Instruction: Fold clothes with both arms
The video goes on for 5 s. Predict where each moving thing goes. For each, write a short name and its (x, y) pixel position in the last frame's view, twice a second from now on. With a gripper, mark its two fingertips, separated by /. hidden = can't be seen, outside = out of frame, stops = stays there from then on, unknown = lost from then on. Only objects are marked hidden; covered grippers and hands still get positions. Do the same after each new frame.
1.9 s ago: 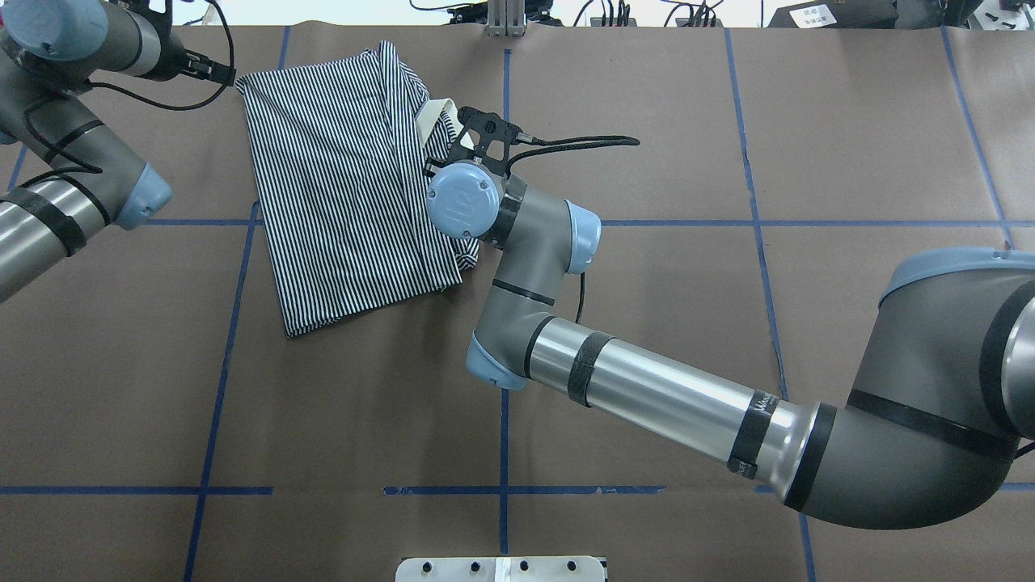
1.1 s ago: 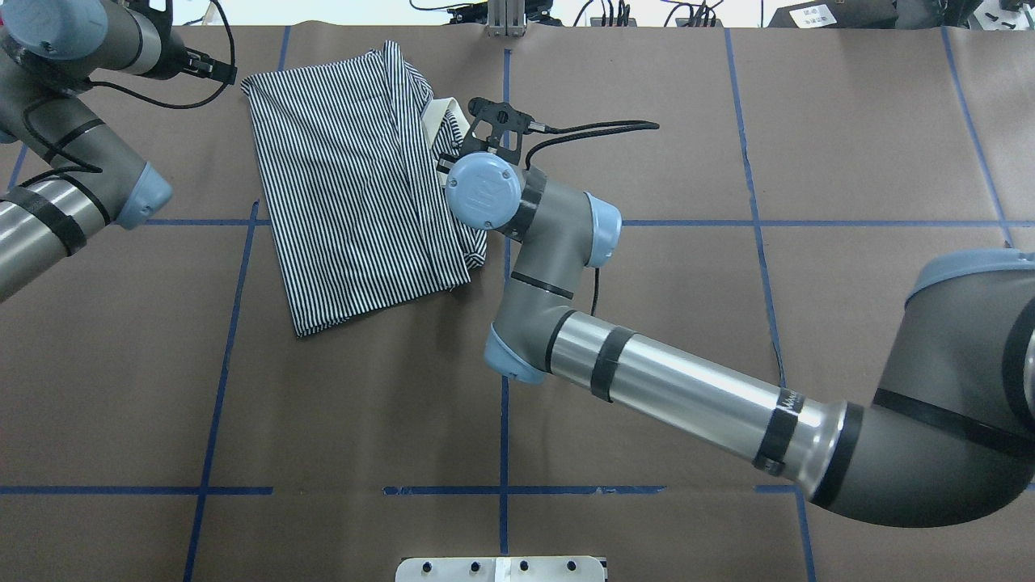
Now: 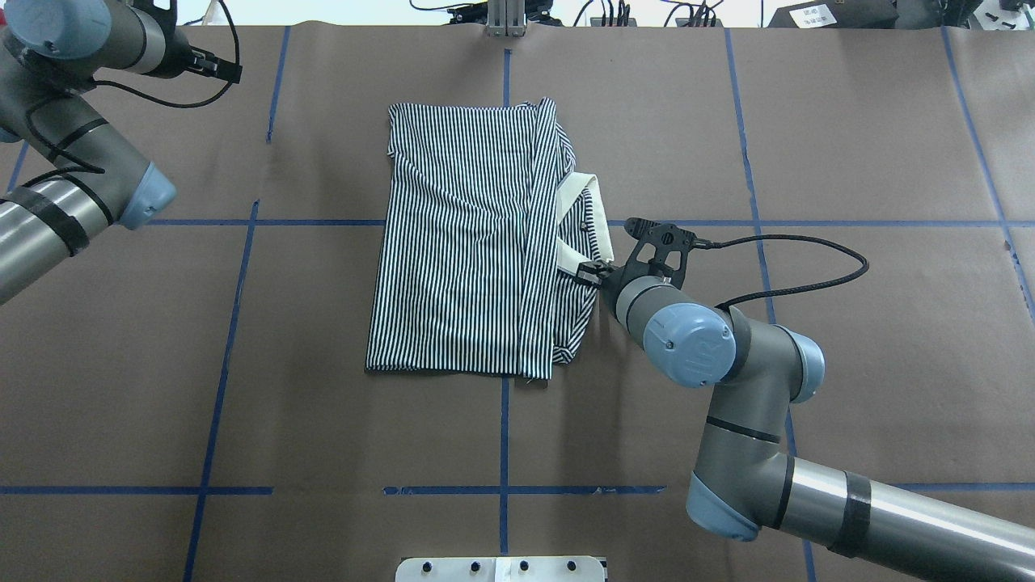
robot's left gripper: (179, 53)/(235, 73) (184, 55)/(238, 75) (185, 56)/(239, 76) (194, 65)/(247, 85) stops
robot's right gripper: (599, 265)/(603, 266) (606, 275)/(620, 278) (607, 265)/(666, 264) (591, 274)/(657, 263) (542, 324)/(600, 298) (531, 363)/(575, 332) (529, 370)/(561, 346) (520, 369)/(552, 345) stops

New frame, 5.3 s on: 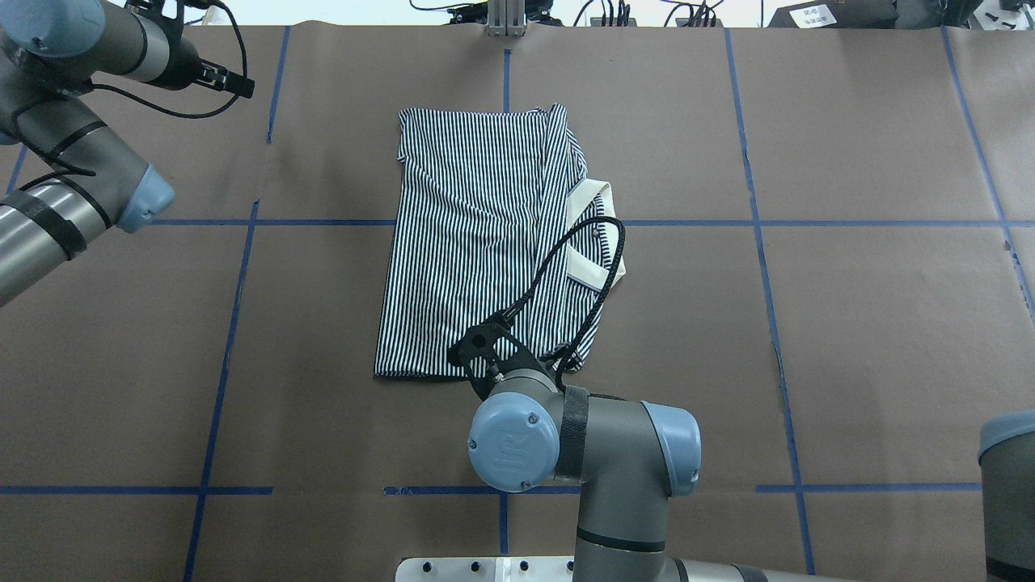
robot's right gripper: (521, 379)/(549, 357) (528, 383)/(550, 366) (564, 375)/(565, 374) (593, 382)/(606, 373) (570, 374)/(623, 343) (551, 364)/(605, 332) (563, 367)/(614, 336) (588, 351)/(639, 319) (638, 341)/(690, 309) (600, 323)/(656, 293) (558, 314)/(613, 289)

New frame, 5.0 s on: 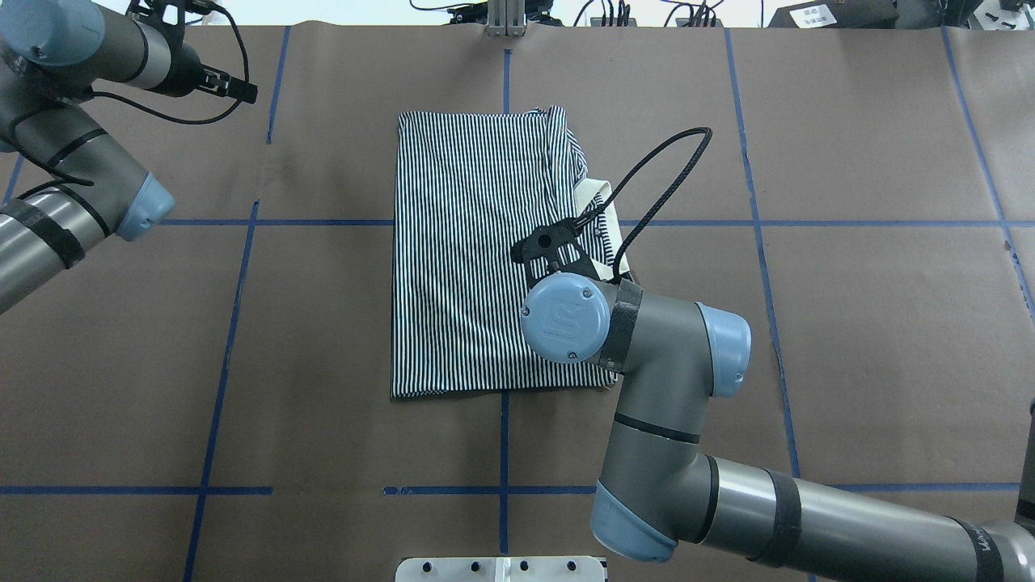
robot's right gripper: (558, 314)/(613, 289) (571, 320)/(624, 294) (598, 310)/(650, 282) (646, 296)/(698, 266) (607, 280)/(661, 251) (559, 264)/(613, 240) (560, 266)/(612, 243) (567, 272)/(619, 248) (582, 272)/(632, 246) (623, 256)/(673, 226) (615, 235)/(666, 206)

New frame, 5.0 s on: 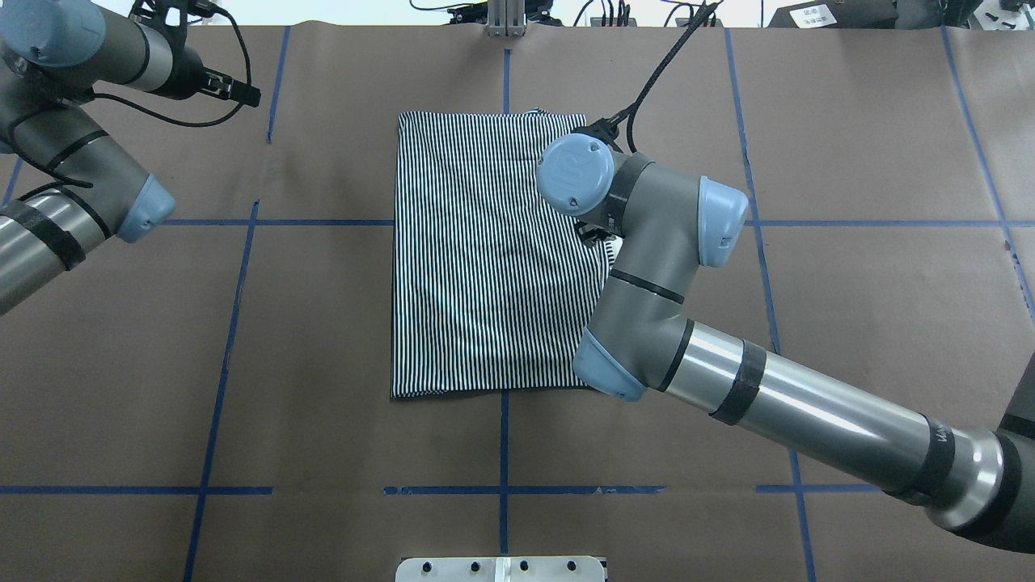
robot's left gripper: (206, 81)/(257, 99) (231, 90)/(281, 100) (265, 171)/(314, 169) (339, 290)/(373, 275) (376, 346)/(398, 332) (384, 368)/(407, 354) (387, 377)/(410, 364) (392, 383)/(415, 370) stops
robot's right gripper: (615, 235)/(666, 206) (566, 217)/(626, 199) (582, 231)/(646, 238) (576, 242)/(634, 265) stops

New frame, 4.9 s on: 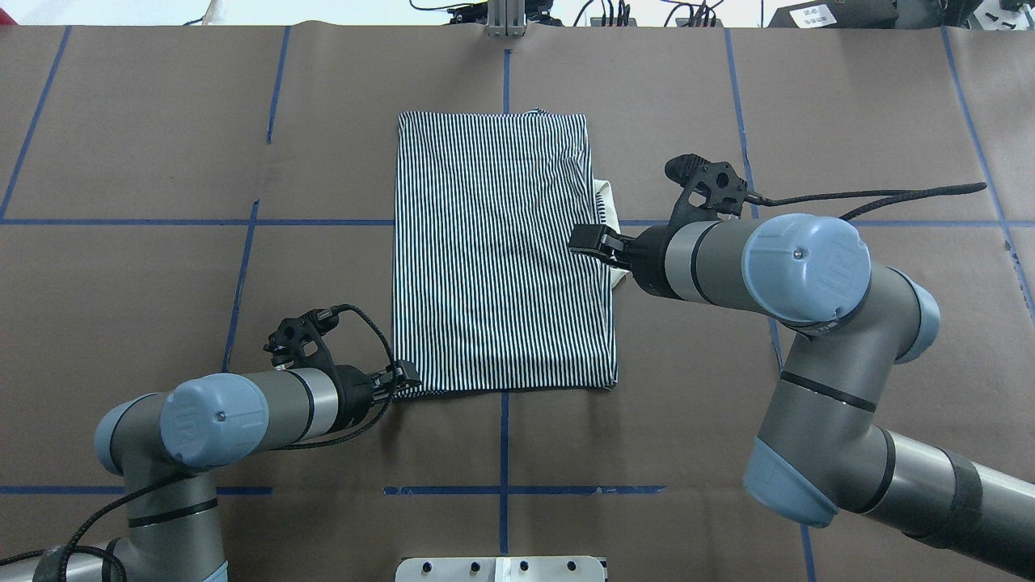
robot's left gripper: (390, 390)/(417, 376) (395, 388)/(416, 377) (403, 384)/(411, 380) (408, 381)/(410, 380) stops
robot's right gripper: (575, 245)/(632, 269) (576, 246)/(633, 269) (576, 246)/(633, 270) (572, 259)/(628, 282) (563, 325)/(603, 348) (553, 355)/(590, 380) (544, 340)/(581, 364) (550, 348)/(587, 372) (555, 353)/(592, 377) (556, 354)/(592, 377) (566, 361)/(579, 369)

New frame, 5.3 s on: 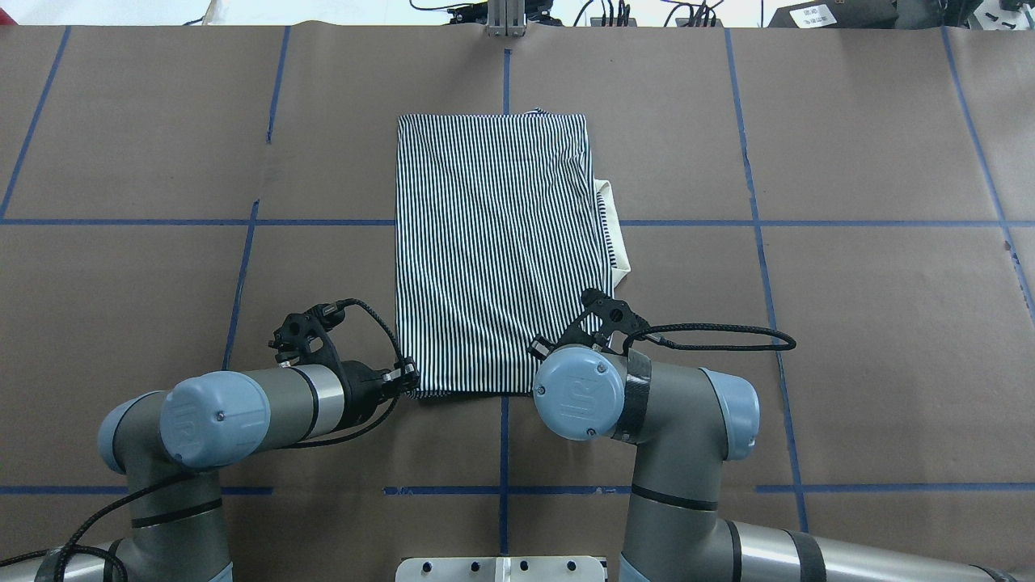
striped shirt with cream collar: (503, 257) (497, 287) (493, 315) (488, 289) (488, 276) stops
robot's left gripper: (415, 379)/(416, 378) (415, 385)/(416, 385) (402, 401)/(403, 400) (400, 333)/(401, 333) (388, 254)/(389, 254) (389, 220)/(390, 220) (389, 222)/(390, 222) (389, 221)/(392, 221) (345, 213)/(394, 208) (327, 204)/(386, 200) (328, 203)/(386, 200)
robot's right gripper: (570, 363)/(571, 364) (564, 358)/(565, 359) (576, 374)/(578, 375) (556, 312)/(557, 313) (536, 234)/(537, 235) (537, 221)/(538, 221) (543, 226)/(545, 226) (540, 223)/(543, 225) (500, 199)/(548, 221) (489, 247)/(550, 258) (499, 264)/(557, 263)

